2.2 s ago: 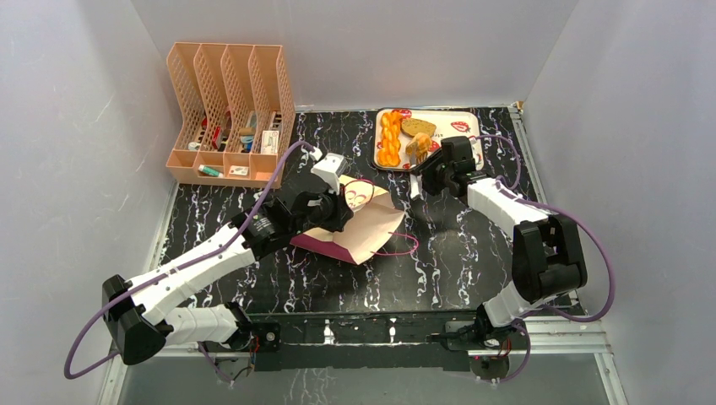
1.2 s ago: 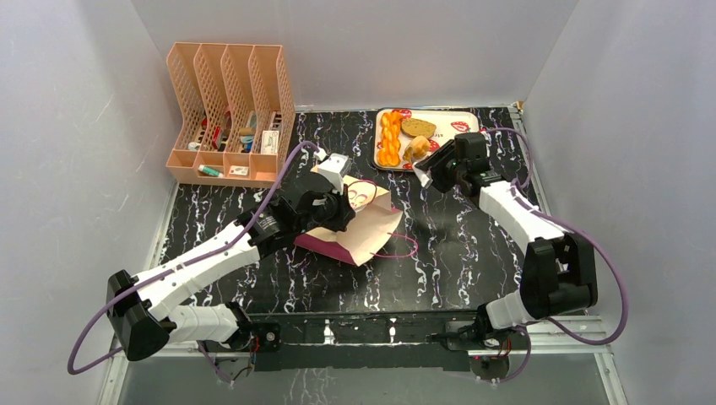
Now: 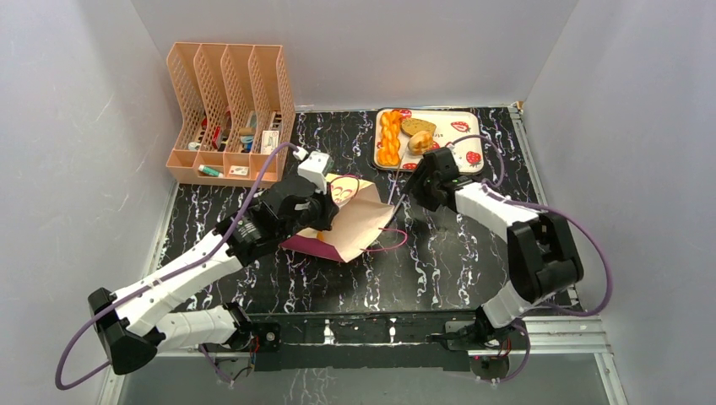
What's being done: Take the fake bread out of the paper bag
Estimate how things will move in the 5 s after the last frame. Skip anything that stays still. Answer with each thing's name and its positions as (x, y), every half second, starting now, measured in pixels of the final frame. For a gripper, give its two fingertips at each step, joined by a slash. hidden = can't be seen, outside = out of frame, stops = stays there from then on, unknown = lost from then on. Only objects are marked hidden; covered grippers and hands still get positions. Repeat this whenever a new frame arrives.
robot's right gripper: (403, 190)/(415, 199) (390, 185)/(403, 193) (388, 187)/(402, 193) (394, 192)/(403, 195) (399, 192)/(407, 195) (400, 187)/(411, 191) (402, 181)/(414, 185) (400, 167)/(412, 171) (402, 160)/(414, 164) (404, 172)/(418, 177) (401, 186)/(420, 192)

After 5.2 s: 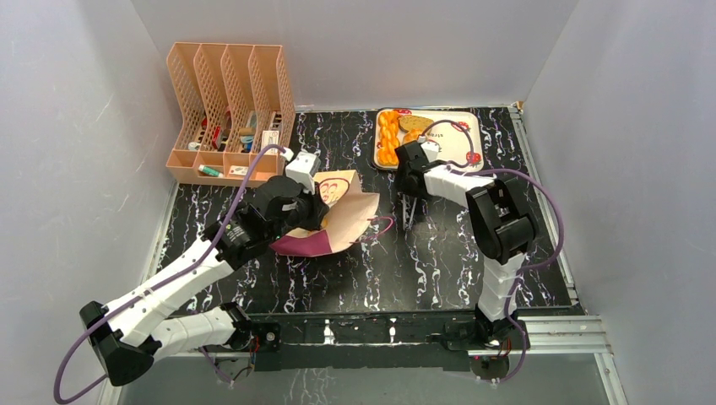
metal tongs: (408, 205) (408, 206) (408, 207) (409, 207) (412, 206) (414, 205) (418, 207) (425, 210) (428, 207) (425, 210) (415, 223)
robot's right gripper: (400, 189)/(417, 194) (402, 196)/(415, 200) (403, 201)/(417, 205) (403, 203)/(417, 207) (406, 209)/(415, 211) (409, 217)/(418, 219) (413, 212)/(420, 214) (423, 222)/(430, 224) (429, 221)/(435, 222) (425, 223)/(432, 225) (424, 241)/(430, 242)

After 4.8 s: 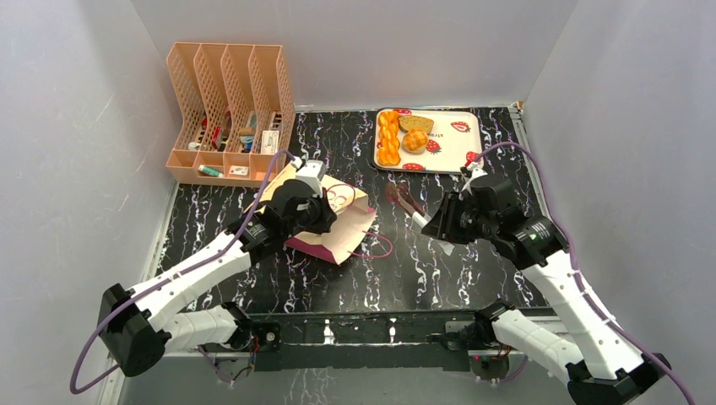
metal tongs: (418, 217) (411, 233) (401, 247) (378, 247) (361, 247) (358, 248) (354, 248) (352, 250) (350, 252) (358, 249) (369, 248)
fake croissant: hidden hidden hidden hidden (324, 228) hidden hidden hidden hidden (332, 228) (338, 223)
robot's right gripper: (424, 231)/(430, 232) (422, 248)/(428, 248) (412, 260)/(417, 260) (377, 269)/(382, 269) (368, 260)/(373, 260) (365, 259)/(371, 259) (360, 259)/(367, 258) (350, 260)/(357, 258) (351, 260)/(357, 259) (366, 260)/(372, 259) (379, 260)/(385, 260)

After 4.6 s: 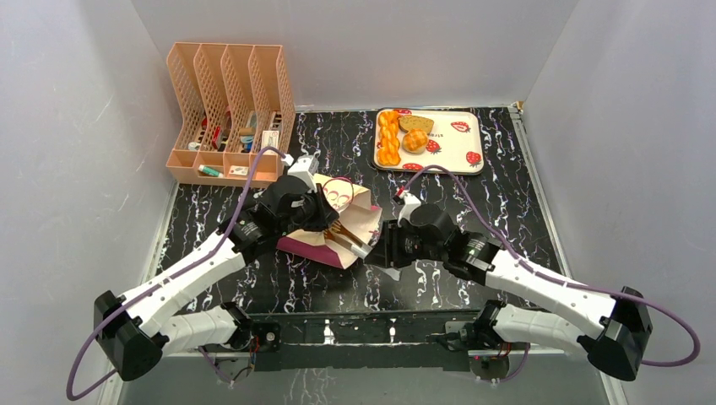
paper bag with pink handles: (324, 219) (318, 217) (312, 214) (307, 213) (303, 212) stops
metal tongs: (359, 248) (370, 248) (381, 247) (387, 242) (392, 239) (398, 241) (403, 246) (401, 259) (394, 258) (389, 257) (385, 256)
fake croissant: (332, 228) (339, 222) (347, 216) (353, 218) (361, 230) (370, 237) (375, 239) (377, 238) stops
robot's right gripper: (366, 260)/(372, 259) (379, 261)/(385, 260) (392, 262)/(398, 261) (398, 258)/(404, 257) (399, 252)/(405, 251) (405, 254)/(411, 253) (410, 262)/(417, 263) (409, 274)/(418, 277) (400, 270)/(410, 273) (393, 265)/(403, 268) (386, 264)/(396, 268)

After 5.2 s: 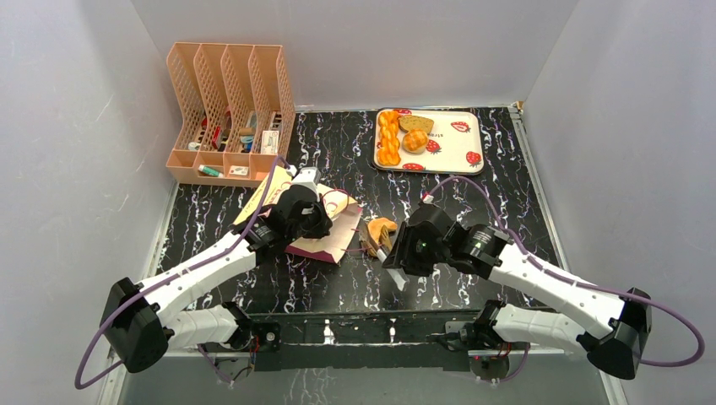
paper bag with pink handles: (301, 216) (301, 216) (300, 217) (300, 216) (301, 217) (302, 219) (303, 220) (311, 225) (316, 229) stops
metal tongs: (383, 255) (385, 258) (383, 243) (376, 237) (384, 218) (397, 193) (441, 163) (440, 147) (444, 143) (448, 145) (455, 145)
fake croissant: (379, 234) (378, 229) (372, 208) (366, 201) (380, 179) (402, 150) (453, 135) (451, 125) (456, 125) (458, 129) (458, 131)
robot's right gripper: (385, 266)/(395, 269) (389, 272)/(391, 273) (386, 255)/(390, 256) (377, 250)/(381, 251) (373, 242)/(376, 244) (390, 212)/(393, 213) (438, 174)/(442, 177) (434, 151)/(437, 153) (440, 152)/(443, 155) (441, 150)/(447, 156) (450, 148)/(457, 154)

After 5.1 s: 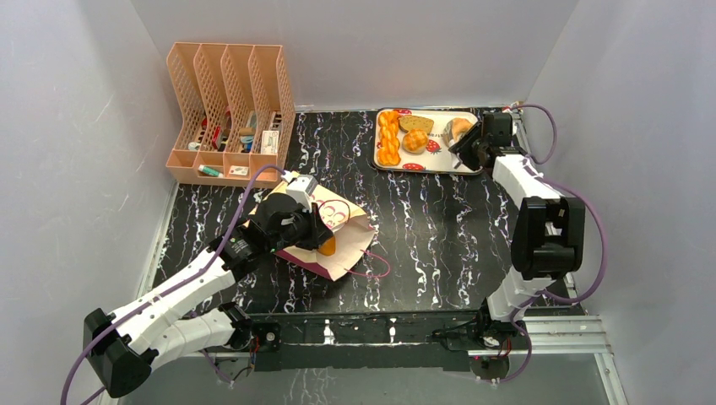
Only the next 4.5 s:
paper bag with pink handles: (318, 229) (318, 228) (316, 227) (315, 225) (316, 222) (319, 219) stops
metal tongs: (456, 145) (459, 148) (464, 157) (445, 190) (424, 222) (414, 240) (407, 251) (395, 251) (383, 250) (370, 248)
smooth orange bread roll: (326, 244) (326, 244) (327, 243) (328, 242) (330, 239) (332, 235) stops
robot's left gripper: (332, 232)/(332, 232) (331, 231)/(331, 231) (332, 232)/(332, 232) (336, 232)/(336, 232) (338, 229)/(338, 229) (341, 223)/(341, 223) stops
robot's right gripper: (451, 148)/(457, 154) (454, 152)/(460, 158) (460, 165)/(467, 171) (444, 198)/(450, 201) (425, 234)/(431, 235) (424, 259)/(429, 259) (418, 264)/(423, 265) (392, 270)/(397, 269) (384, 261)/(391, 260) (375, 258)/(383, 257)

